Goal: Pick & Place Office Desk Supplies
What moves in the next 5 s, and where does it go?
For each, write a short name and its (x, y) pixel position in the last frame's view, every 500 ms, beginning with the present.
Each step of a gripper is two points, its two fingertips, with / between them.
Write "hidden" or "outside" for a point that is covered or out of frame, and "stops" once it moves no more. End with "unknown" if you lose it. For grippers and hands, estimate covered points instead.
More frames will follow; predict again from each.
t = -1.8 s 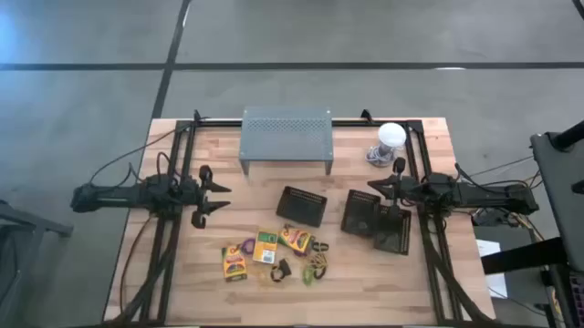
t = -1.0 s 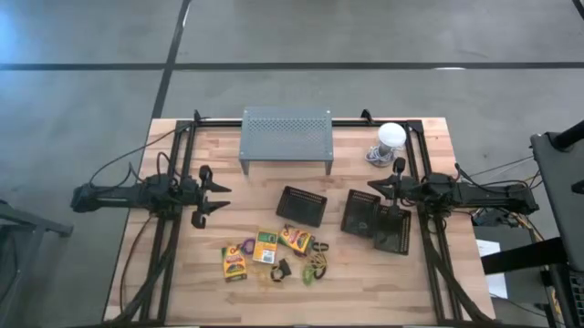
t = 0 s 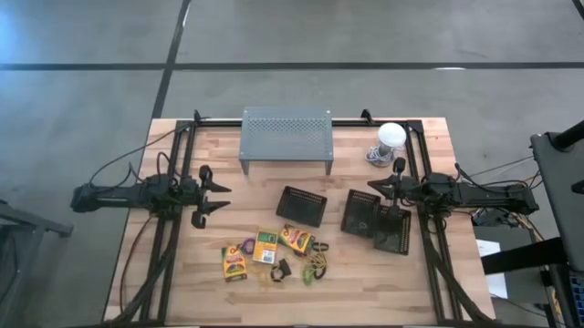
black plastic basket: (301, 206) (301, 206) (301, 206) (301, 206) (301, 206) (301, 205) (283, 193) (269, 168) (265, 140) (264, 123) (266, 123)
robot's right gripper: (367, 183)/(367, 183) (368, 182)/(368, 182) (364, 197)/(364, 197) (340, 224)/(340, 223) (300, 234)/(300, 223) (299, 227)/(300, 219) (289, 217)/(289, 216) (260, 149)/(260, 149) (261, 138)/(261, 137) (265, 141)/(265, 140) (265, 140)/(266, 139)

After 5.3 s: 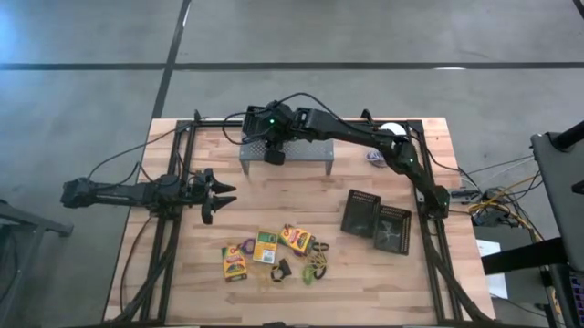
black plastic basket: (266, 123) (266, 123) (266, 123) (265, 124) (262, 127) (259, 137) (255, 142) (255, 143) (256, 138) stops
robot's left gripper: (236, 189)/(236, 198) (236, 190)/(237, 199) (236, 190)/(237, 199) (236, 190)/(237, 199) (236, 190)/(237, 199) (235, 186)/(237, 194) (229, 173)/(231, 178) (243, 172)/(243, 173) (244, 160)/(245, 160) (251, 195)/(251, 196) (251, 208)/(251, 209)
robot's right gripper: (263, 139)/(264, 132) (284, 153)/(283, 143) (292, 134)/(292, 126) (296, 111)/(298, 102) (285, 118)/(286, 112) (279, 154)/(278, 148) (287, 163)/(288, 158) (273, 171)/(273, 168) (271, 161)/(271, 159) (319, 196)/(319, 193) (354, 234)/(355, 223)

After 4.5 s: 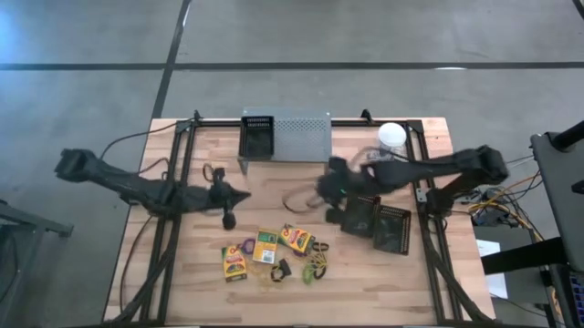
black plastic basket: (360, 213) (360, 213) (360, 213) (337, 219) (307, 172) (295, 137) (290, 135) (287, 134) (287, 130) (287, 124) (287, 125)
robot's left gripper: (251, 195)/(251, 196) (251, 208)/(251, 209) stops
robot's right gripper: (319, 196)/(319, 193) (354, 234)/(355, 223) (357, 239)/(358, 231) (347, 242)/(347, 241) (308, 187)/(308, 187) (296, 151)/(296, 151) (288, 153)/(288, 150) (285, 155)/(285, 144) (306, 142)/(307, 133) (308, 130)/(309, 124) (302, 144)/(302, 137)

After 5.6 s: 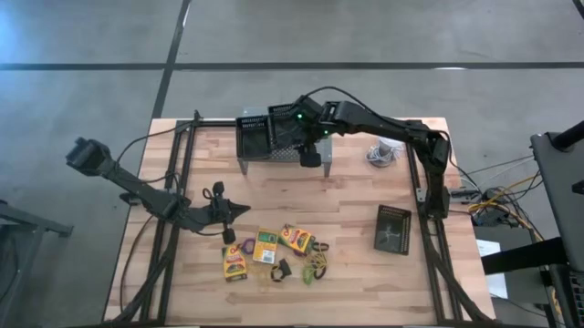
black plastic basket: (392, 230) (392, 230) (392, 230) (392, 230) (392, 230) (392, 230) (392, 230) (392, 230) (392, 230) (368, 214) (344, 198)
robot's left gripper: (250, 208)/(250, 208) (250, 208)/(250, 208) (250, 207)/(250, 208) (250, 207)/(250, 208) (250, 207)/(250, 208) (250, 207)/(250, 208) (250, 207)/(250, 208) (249, 198)/(249, 198) (249, 191)/(249, 192) (250, 195)/(250, 195) (250, 199)/(250, 199)
robot's right gripper: (294, 151)/(293, 141) (292, 148)/(292, 143) (292, 150)/(291, 142) (289, 150)/(289, 150) (286, 154)/(286, 151) (308, 170)/(308, 161) (375, 223)/(377, 216) (388, 257)/(392, 246) (388, 255)/(391, 247) (365, 233)/(365, 233) (346, 203)/(346, 203)

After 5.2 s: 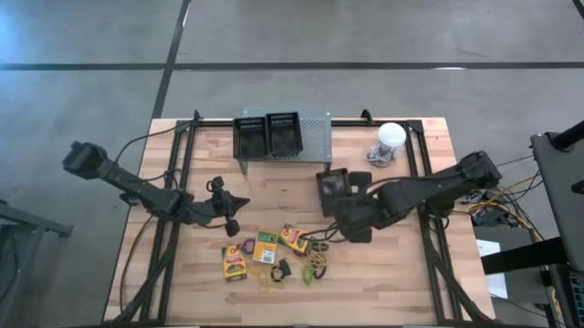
black plastic basket: (335, 192) (334, 195) (335, 197) (334, 189) (327, 167) (320, 145) (318, 136) stops
robot's left gripper: (250, 200)/(250, 201) (250, 200)/(250, 201) (250, 200)/(250, 201) (250, 200)/(250, 201) (250, 200)/(250, 201) (250, 200)/(250, 201) (250, 200)/(250, 201) (250, 201)/(250, 201) (250, 201)/(250, 201) (253, 204)/(253, 205) (255, 218)/(255, 219)
robot's right gripper: (347, 206)/(347, 206) (346, 215)/(346, 210) (344, 218)/(343, 210) (345, 219)/(345, 219) (331, 163)/(331, 163) (325, 156)/(325, 155) (329, 152)/(331, 143) (339, 144)/(342, 139) (338, 145)/(340, 141) (335, 197)/(336, 195) (314, 221)/(314, 218)

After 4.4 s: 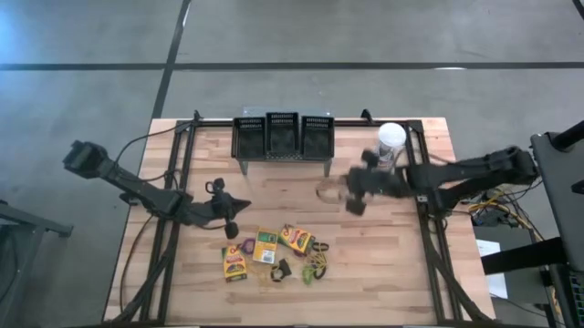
yellow crayon box with barcode: (266, 247) (266, 247) (266, 247) (266, 247) (266, 247) (264, 233) (258, 201) (254, 172) (250, 143) stops
robot's left gripper: (251, 203)/(251, 203) (254, 218)/(254, 219) (263, 225)/(263, 225) (266, 228)/(267, 238) (267, 227)/(269, 236) (265, 226)/(265, 226) (252, 172)/(252, 172) (241, 116)/(241, 116) (245, 119)/(246, 120) (246, 120)/(246, 126) (264, 185)/(264, 185)
robot's right gripper: (339, 182)/(339, 180) (318, 219)/(318, 217) (298, 224)/(299, 217) (295, 217)/(296, 208) (297, 217)/(297, 209) stops

